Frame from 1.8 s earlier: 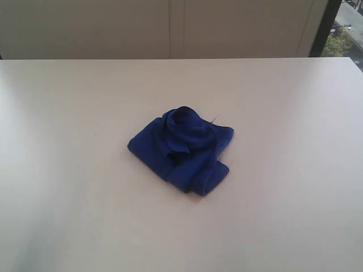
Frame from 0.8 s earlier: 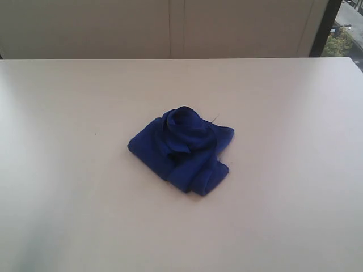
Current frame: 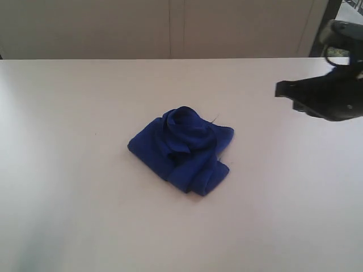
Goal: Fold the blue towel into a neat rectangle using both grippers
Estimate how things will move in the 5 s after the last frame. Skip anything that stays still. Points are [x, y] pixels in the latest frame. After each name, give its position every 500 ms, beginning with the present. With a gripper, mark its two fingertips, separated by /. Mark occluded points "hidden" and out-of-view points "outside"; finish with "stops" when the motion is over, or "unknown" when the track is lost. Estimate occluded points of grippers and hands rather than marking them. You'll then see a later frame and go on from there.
blue towel: [183, 150] [183, 150] [183, 150] [191, 148] [196, 147] [196, 147] [196, 147] [195, 148] [196, 147] stops
robot's left gripper: outside outside outside outside outside outside outside [16, 158]/[18, 157] [139, 123]/[141, 122] [173, 129]/[175, 128] [167, 129]/[184, 119]
robot's right gripper: [293, 106]/[293, 106] [214, 121]/[224, 122] [202, 128]/[206, 129] [210, 109]/[210, 109] [228, 107]/[229, 107] [228, 108]/[228, 108] [228, 108]/[228, 108] [208, 126]/[209, 126] [204, 132]/[205, 132] [219, 93]/[219, 93] [219, 91]/[219, 91]

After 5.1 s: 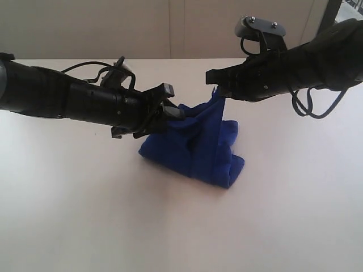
blue towel: [197, 145] [197, 145] [197, 145] [197, 145] [187, 127] [183, 140] [183, 187] [181, 228] [175, 204] [174, 183] [173, 177]
robot's left gripper: [169, 130]/[188, 116] [177, 138]/[195, 119] [181, 136]/[191, 124] [184, 130]/[185, 128] [115, 102]/[117, 101] [5, 97]/[7, 97] outside outside [23, 129]/[25, 129] [37, 109]/[39, 109] [38, 109]/[40, 109]
robot's right gripper: [219, 91]/[219, 91] [219, 91]/[219, 91] [219, 91]/[219, 92] [220, 95]/[221, 95] [244, 84]/[244, 84] [309, 55]/[309, 54] outside outside [312, 119]/[313, 119] [306, 102]/[307, 102] [300, 102]/[300, 102]

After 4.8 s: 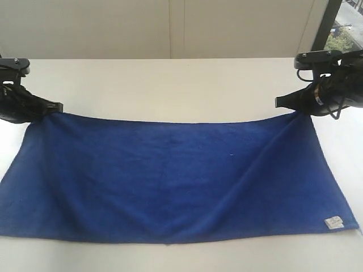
blue towel: [174, 180] [171, 173] [171, 172] [171, 172] [171, 172] [171, 172] [171, 172] [172, 173] stops
robot's left gripper: [41, 112]/[43, 112] [39, 113]/[41, 113] [33, 112]/[47, 112] [23, 101]/[33, 101] [8, 191]/[10, 191] outside outside outside outside outside outside
robot's right gripper: [303, 107]/[303, 107] [295, 103]/[296, 103] [285, 104]/[299, 103] [315, 103]/[324, 103] [326, 183]/[326, 183] [322, 193]/[323, 193] [321, 200]/[322, 200] [328, 208]/[328, 208] [330, 210]/[330, 210] [329, 208]/[329, 208] [333, 164]/[333, 164]

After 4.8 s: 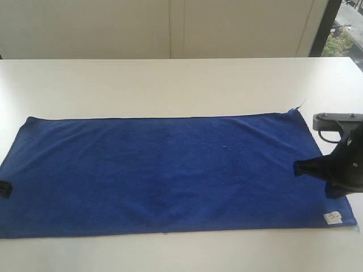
blue towel: [170, 175] [170, 175] [170, 175] [170, 175] [170, 175] [170, 175] [170, 175] [171, 175] [190, 173] [221, 171] [250, 170]
robot's right gripper: [327, 193]/[328, 193] [359, 118]/[359, 118] outside [330, 141]/[331, 141] [309, 157]/[327, 158] [305, 155]/[326, 156] [303, 155]/[325, 156] [301, 160]/[322, 160] [312, 161]/[313, 161] outside outside

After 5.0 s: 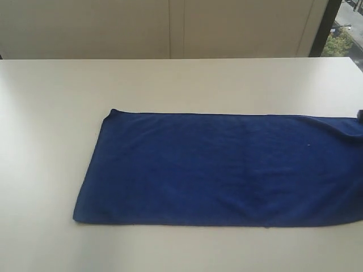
blue towel: [250, 170] [218, 162] [180, 168] [157, 171] [157, 171] [157, 171] [161, 170] [176, 172] [190, 182] [198, 186] [201, 189]
robot's right gripper: outside [315, 70]/[316, 70] [106, 116]/[106, 115] [93, 161]/[111, 150] [165, 122]/[168, 122] [207, 110]/[207, 110] [212, 123]/[212, 123] [245, 138]/[245, 138] [272, 172]/[273, 172] [282, 166]/[282, 166] [262, 134]/[262, 134]

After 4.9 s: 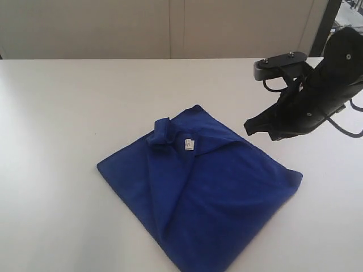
blue towel: [201, 189] [201, 189] [201, 187] [201, 185] [201, 182] [196, 172] [191, 162] [191, 160] stops
robot's left gripper: outside outside [54, 162]/[56, 162] [116, 166]/[118, 166] [124, 148]/[125, 148] [130, 125]/[132, 125] [137, 113]/[138, 113] [136, 110]/[137, 110] [137, 98]/[139, 98] [101, 130]/[102, 131] [134, 182]/[136, 182]
robot's right gripper: [270, 136]/[270, 136] [237, 123]/[237, 122] [210, 115]/[210, 115] [201, 123]/[201, 123] [209, 119]/[209, 119] [222, 116]/[222, 116] [226, 116]/[226, 116] [234, 116]/[234, 116] [238, 105]/[238, 105] [257, 131]/[257, 131] [253, 170]/[253, 170]

